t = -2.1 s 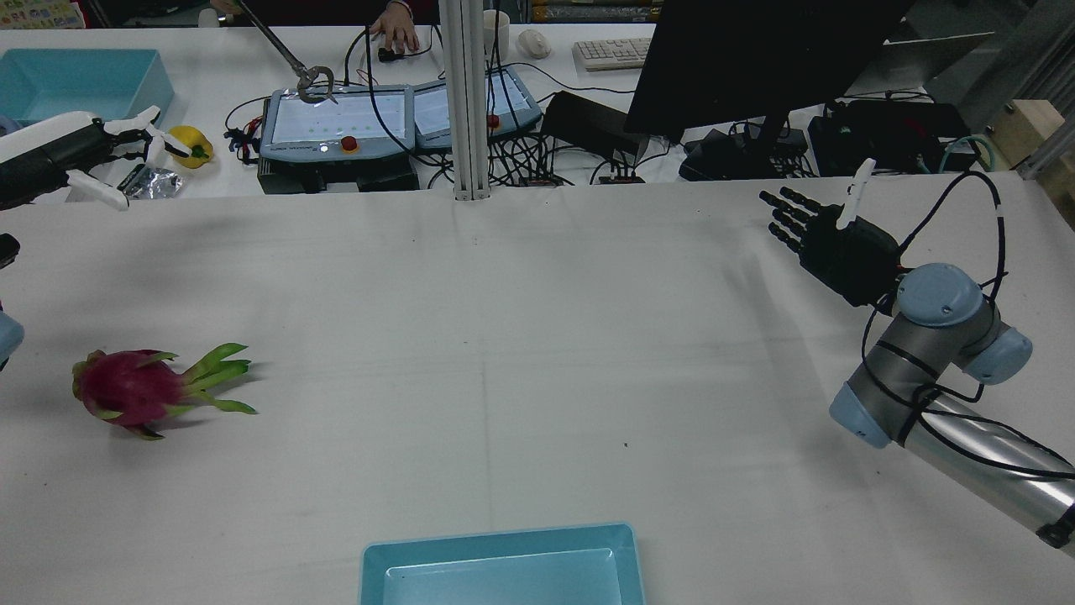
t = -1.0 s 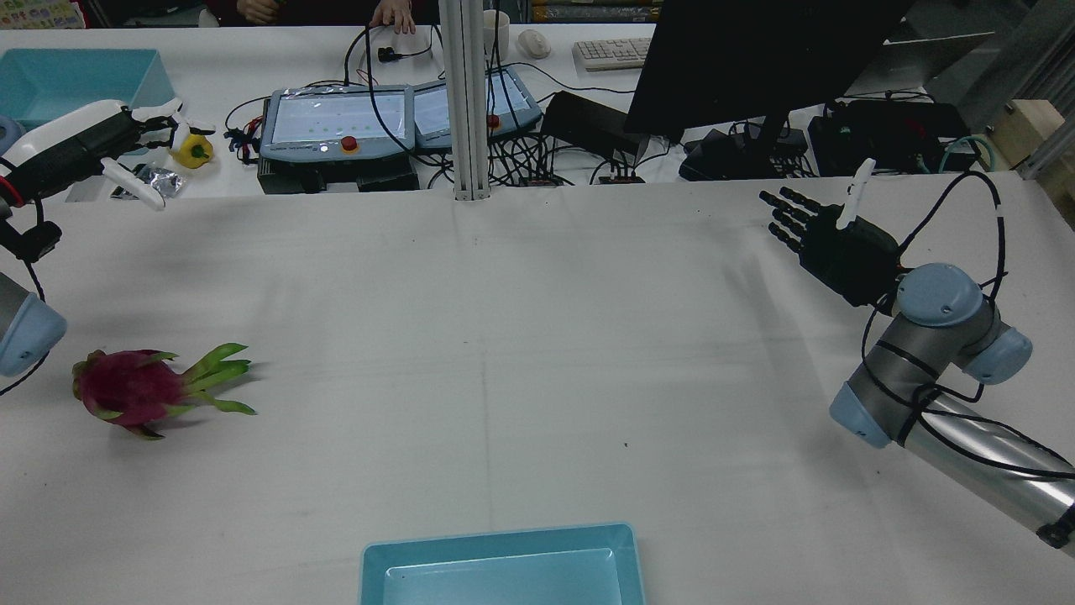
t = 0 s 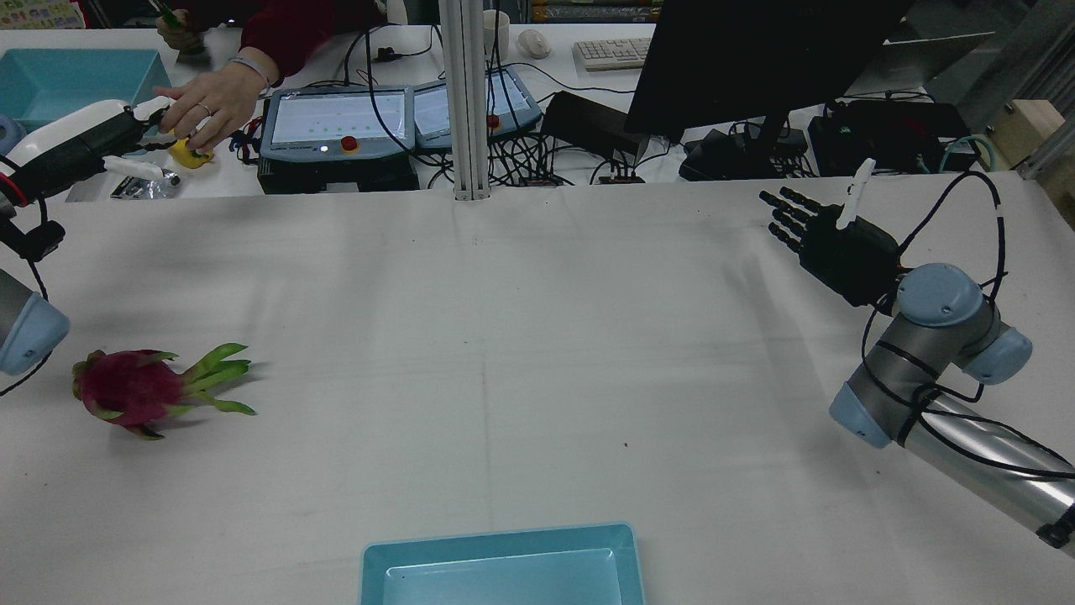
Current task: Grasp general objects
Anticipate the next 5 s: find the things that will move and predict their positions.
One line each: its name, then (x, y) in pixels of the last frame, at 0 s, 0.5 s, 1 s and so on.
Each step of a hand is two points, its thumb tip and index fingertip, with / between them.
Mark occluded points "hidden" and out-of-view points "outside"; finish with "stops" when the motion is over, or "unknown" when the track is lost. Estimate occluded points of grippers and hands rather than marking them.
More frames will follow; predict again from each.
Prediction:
left robot hand: (163, 175)/(181, 134) (163, 198)/(175, 136) (163, 213)/(191, 102) (139, 236)/(196, 91) (95, 279)/(157, 123) (45, 328)/(115, 184) (4, 375)/(81, 239) (53, 391)/(127, 238) (101, 403)/(170, 239) (147, 401)/(202, 246) (174, 419)/(223, 274)
human hand on the right: (154, 91)/(161, 129) (146, 89)/(171, 126) (169, 65)/(197, 100) outside outside outside (373, 41)/(388, 49) (373, 43)/(393, 51) (377, 45)/(401, 52) (392, 45)/(417, 52) (375, 44)/(388, 49)
human hand on the left: (185, 20)/(178, 37) (182, 19)/(171, 32) (181, 17)/(171, 32) (201, 13)/(190, 24) (224, 13)/(214, 22) (247, 14)/(241, 22) (269, 15)/(265, 22) outside outside outside outside

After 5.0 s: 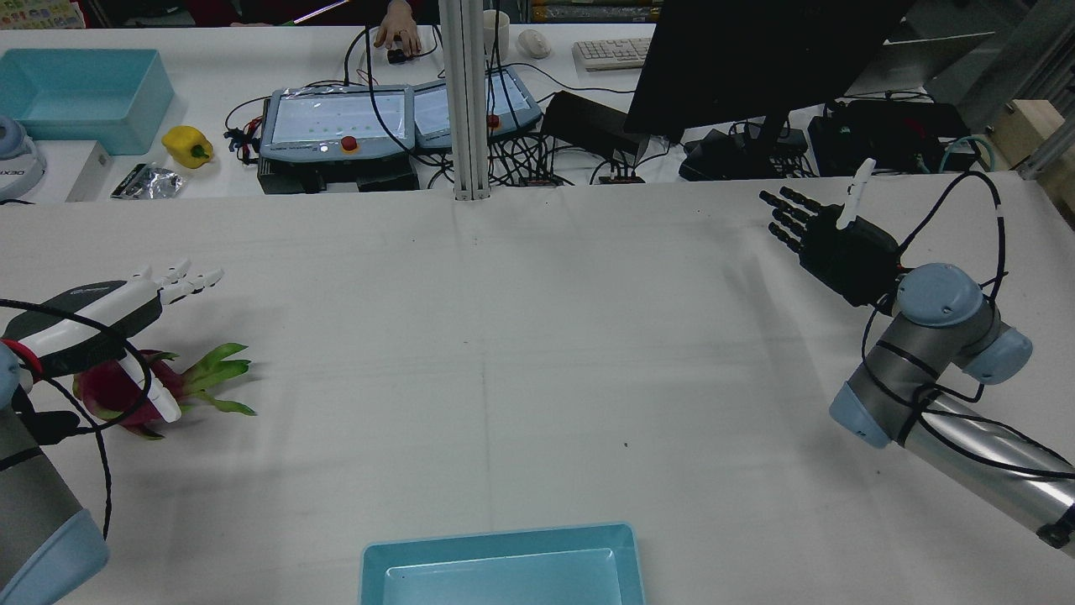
pink dragon fruit: (148, 388) (148, 388) (148, 388) (152, 388) (154, 388) (160, 384) (156, 387) (119, 412) (92, 430) (86, 430) (81, 430)
left robot hand: (175, 418)/(223, 274) (138, 433)/(184, 285) (141, 450)/(186, 304) (144, 458)/(189, 314) (158, 446)/(192, 317) (169, 418)/(192, 318) (168, 398)/(183, 327) (145, 404)/(160, 355) (128, 408)/(142, 375) (138, 423)/(134, 370) (136, 450)/(117, 369)

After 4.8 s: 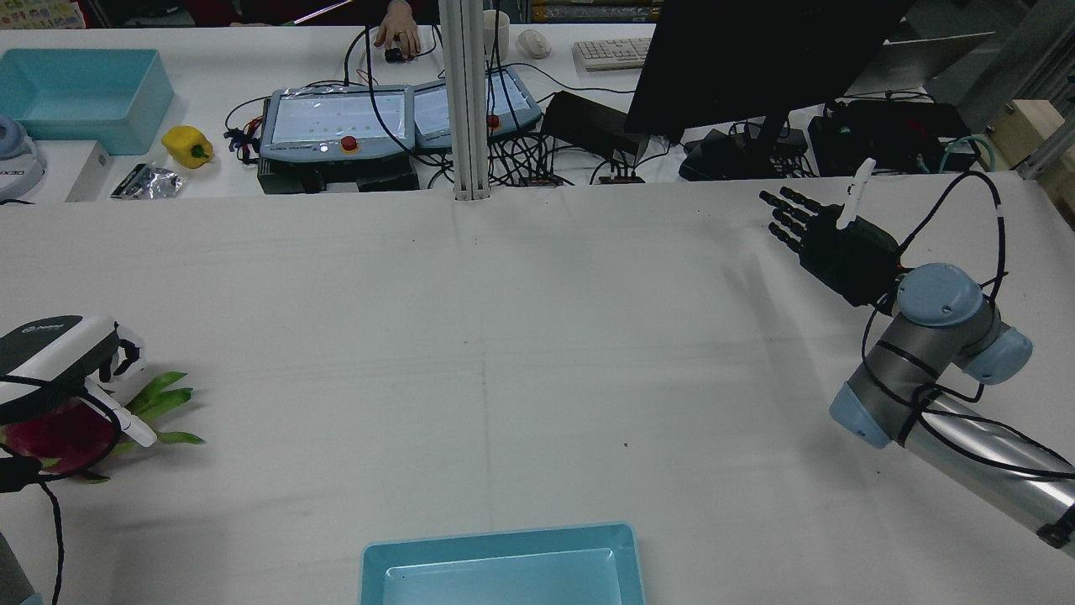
pink dragon fruit: (81, 430) (81, 430) (81, 430) (81, 430) (81, 430) (84, 429) (84, 433) (86, 432) (87, 426) (121, 379) (226, 330)
left robot hand: (151, 442)/(124, 368) (115, 462)/(106, 371) (122, 461)/(108, 379) (129, 459)/(110, 387) (137, 457)/(112, 394) (94, 471)/(114, 399) (78, 477)/(112, 402) (80, 472)/(111, 405) (73, 466)/(106, 405) (104, 420)/(132, 356) (206, 369)/(215, 304)

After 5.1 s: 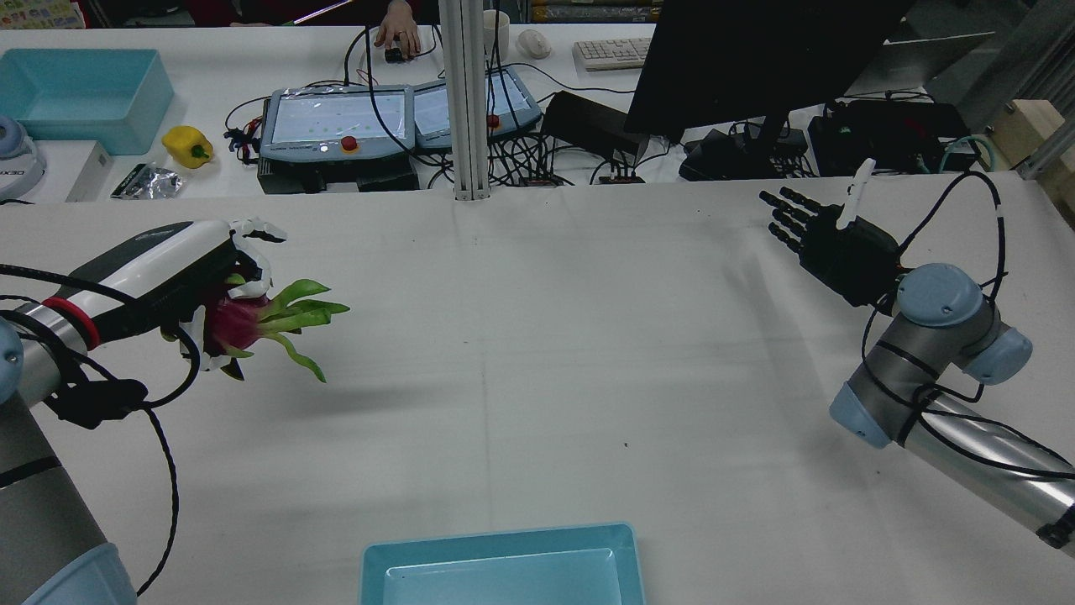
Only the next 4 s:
pink dragon fruit: (249, 321) (347, 334) (405, 420) (462, 507) (481, 560) (488, 587) hidden hidden hidden
left robot hand: (228, 360)/(233, 294) (324, 376)/(331, 307) (373, 463)/(391, 389) (421, 552)/(451, 472) (426, 597)/(472, 524) (428, 603)/(496, 555) (433, 603)/(510, 555) (438, 603)/(516, 544) (443, 603)/(521, 533)

